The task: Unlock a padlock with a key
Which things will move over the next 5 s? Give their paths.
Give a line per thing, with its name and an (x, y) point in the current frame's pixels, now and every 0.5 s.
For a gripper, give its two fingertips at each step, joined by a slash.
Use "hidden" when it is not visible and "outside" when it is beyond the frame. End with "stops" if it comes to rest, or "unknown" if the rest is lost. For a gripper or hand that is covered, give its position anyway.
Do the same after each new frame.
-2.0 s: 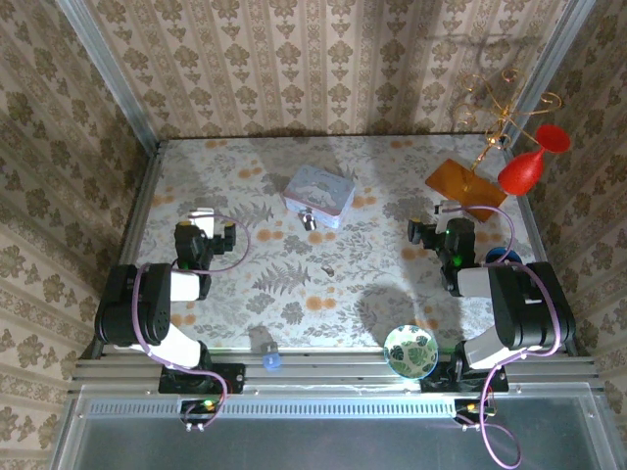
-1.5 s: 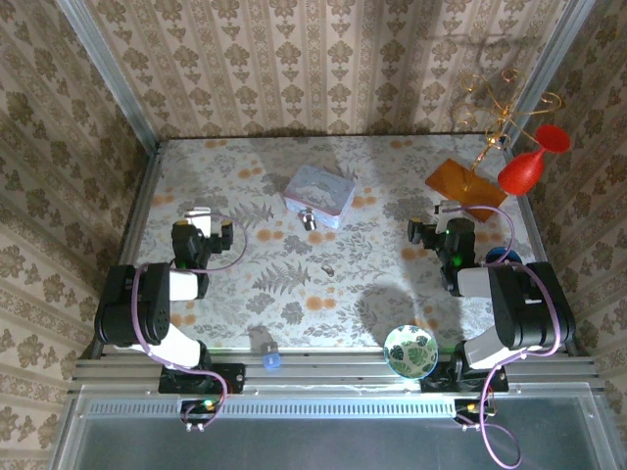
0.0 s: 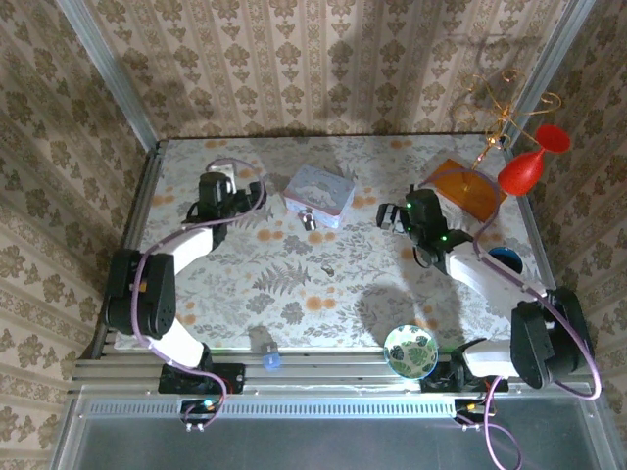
light blue tin box: (319, 197) (319, 197) (319, 196) (308, 211) (297, 225) (285, 241) stops
small metal padlock: (308, 221) (308, 221) (310, 220) (303, 235) (296, 249) (286, 267) stops
robot's left gripper: (229, 187)/(259, 181) (278, 179)/(299, 177) (288, 186)/(301, 183) (283, 198)/(293, 196) (269, 230)/(281, 228) (250, 246)/(267, 240) (231, 244)/(263, 233) (221, 243)/(255, 231) stops
robot's right gripper: (388, 206)/(422, 213) (349, 197)/(379, 204) (335, 189)/(350, 193) (329, 192)/(344, 195) (311, 206)/(326, 208) (297, 231)/(317, 231) (330, 243)/(351, 242) (324, 272)/(341, 267) (323, 271)/(338, 267) (326, 270)/(335, 268) (328, 267)/(333, 266)

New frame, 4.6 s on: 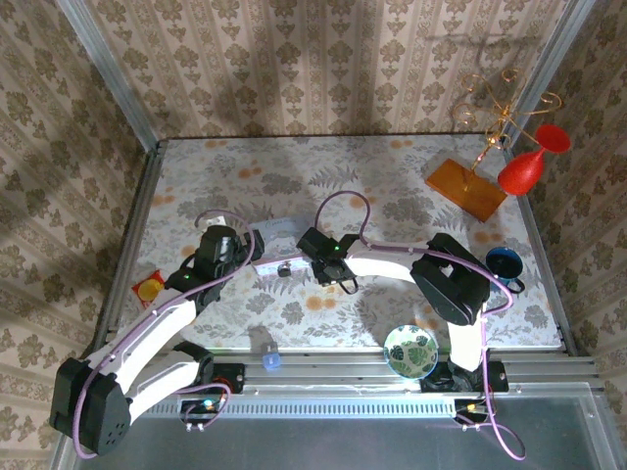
robot's left gripper: (221, 243)/(253, 231) (221, 243)/(253, 231) (221, 243)/(253, 231) (221, 244)/(253, 231) (221, 244)/(253, 231) (221, 244)/(253, 231) (231, 240)/(261, 229) (266, 214)/(283, 207) (301, 213)/(312, 210) (313, 217)/(322, 215) (318, 219)/(326, 218)
robot's right gripper: (326, 270)/(334, 268) (328, 267)/(333, 265) (332, 267)/(339, 265) (324, 264)/(334, 261) (328, 264)/(333, 262) (333, 258)/(334, 258) (335, 256)/(336, 256) (337, 231)/(337, 230) (331, 224)/(332, 224) stops

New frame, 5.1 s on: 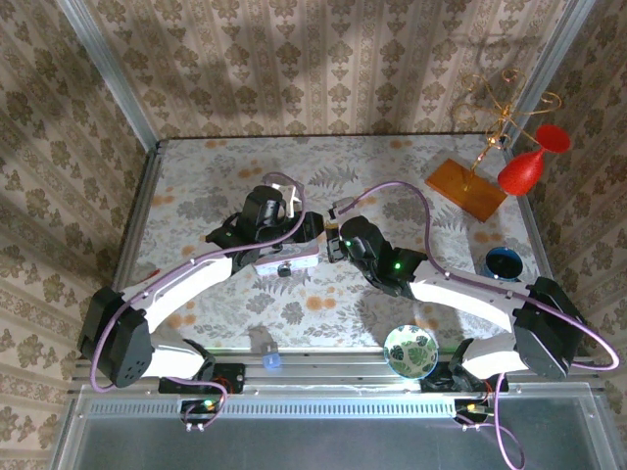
robot's left gripper: (318, 219)/(326, 218) (317, 217)/(326, 216) (318, 220)/(327, 218) (323, 224)/(329, 223) (318, 224)/(325, 223) (299, 212)/(311, 215) (317, 203)/(320, 213) (327, 220)/(331, 236) (323, 212)/(332, 230) (323, 209)/(331, 224) (325, 210)/(330, 219)
robot's right gripper: (332, 223)/(332, 223) (333, 222)/(333, 222) (333, 221)/(334, 221) (334, 220)/(334, 219) (336, 217)/(337, 217) (345, 205)/(346, 205) (340, 202)/(340, 202) (336, 203)/(336, 203) stops

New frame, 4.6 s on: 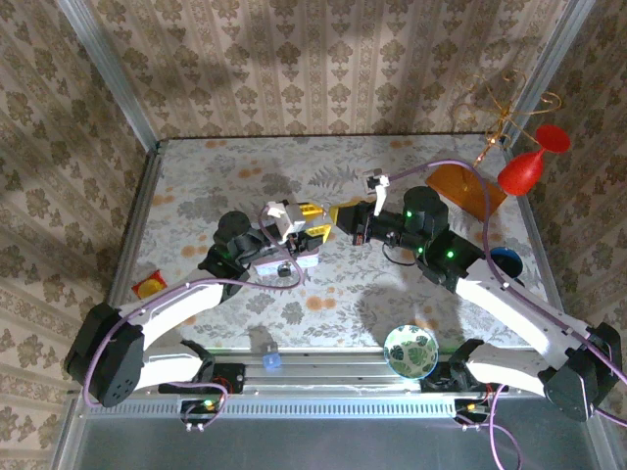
small silver key: (324, 212) (321, 211) (317, 209) (332, 210) (357, 213) (373, 216) (374, 219) (373, 220) (372, 219) stops
robot's left gripper: (324, 209)/(330, 223) (326, 211)/(329, 217) (320, 211)/(320, 211) (317, 201)/(317, 201) (357, 208)/(357, 209) (373, 213)/(373, 214) (367, 213)/(367, 213) (366, 213)/(366, 213) (363, 210)/(363, 210) stops
robot's right gripper: (332, 204)/(333, 204) (332, 204)/(332, 204) (335, 205)/(336, 204) (345, 195)/(357, 196) (384, 203)/(400, 212) (382, 209)/(392, 210) (379, 208)/(384, 208) (377, 209)/(381, 209) (375, 213)/(378, 213) (373, 213)/(375, 213) (372, 214)/(372, 214)

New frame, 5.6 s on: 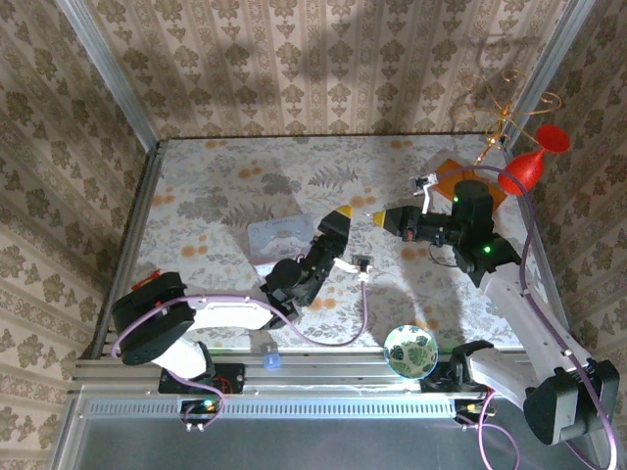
small silver key: (369, 214) (378, 218) (384, 221) (385, 210) (389, 210) (393, 213) (394, 213) (392, 214) (391, 216) (390, 218) (373, 230)
robot's left gripper: (345, 206)/(347, 217) (252, 213)/(281, 215) (254, 204)/(287, 207) (205, 160)/(249, 162) (262, 259)/(294, 257) (270, 271)/(298, 269) (279, 259)/(298, 258) (281, 258)/(299, 256) (281, 258)/(297, 256) (285, 256)/(294, 255) (288, 261)/(297, 259)
robot's right gripper: (376, 212)/(377, 212) (388, 218)/(388, 218) (390, 220)/(390, 220) (392, 204)/(393, 204) (392, 207)/(393, 207) (396, 210)/(397, 210) (396, 211)/(397, 211) (395, 212)/(396, 212) (395, 214)/(395, 214) (395, 215)/(395, 215) (384, 234)/(385, 234)

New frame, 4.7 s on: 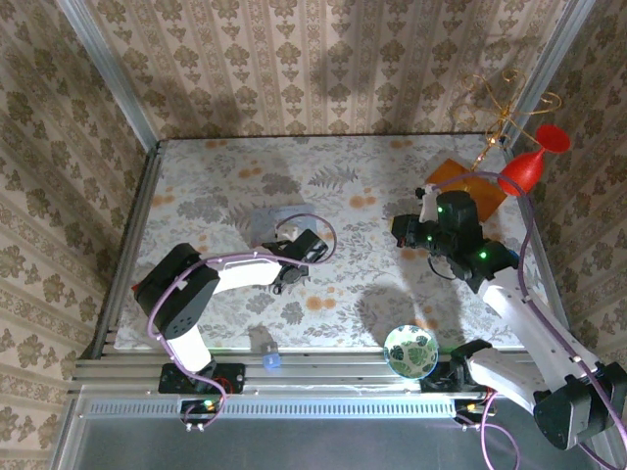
light blue tin box: (284, 233) (285, 233) (287, 232) (291, 231) (294, 230) stops
small metal padlock: hidden hidden (305, 250) (308, 249) (311, 248) (312, 247) (312, 247) (313, 245) stops
small silver key: (390, 218) (361, 238) (332, 258) (319, 263) (320, 258) (320, 254) (321, 252) (321, 251) (322, 249) (325, 247) (327, 246)
robot's left gripper: (285, 257)/(294, 255) (295, 260)/(304, 257) (300, 247)/(308, 242) (308, 243)/(315, 237) (310, 242)/(317, 236) (311, 242)/(318, 236) (312, 242)/(319, 235) stops
robot's right gripper: (394, 217)/(394, 217) (366, 254)/(366, 254) (332, 264)/(332, 264) (326, 262)/(326, 261) (326, 255)/(327, 255) (326, 253)/(327, 253) (328, 251)/(328, 251) (328, 251)/(328, 251) (329, 249)/(329, 248) (331, 247)/(331, 247) (335, 246)/(336, 246)

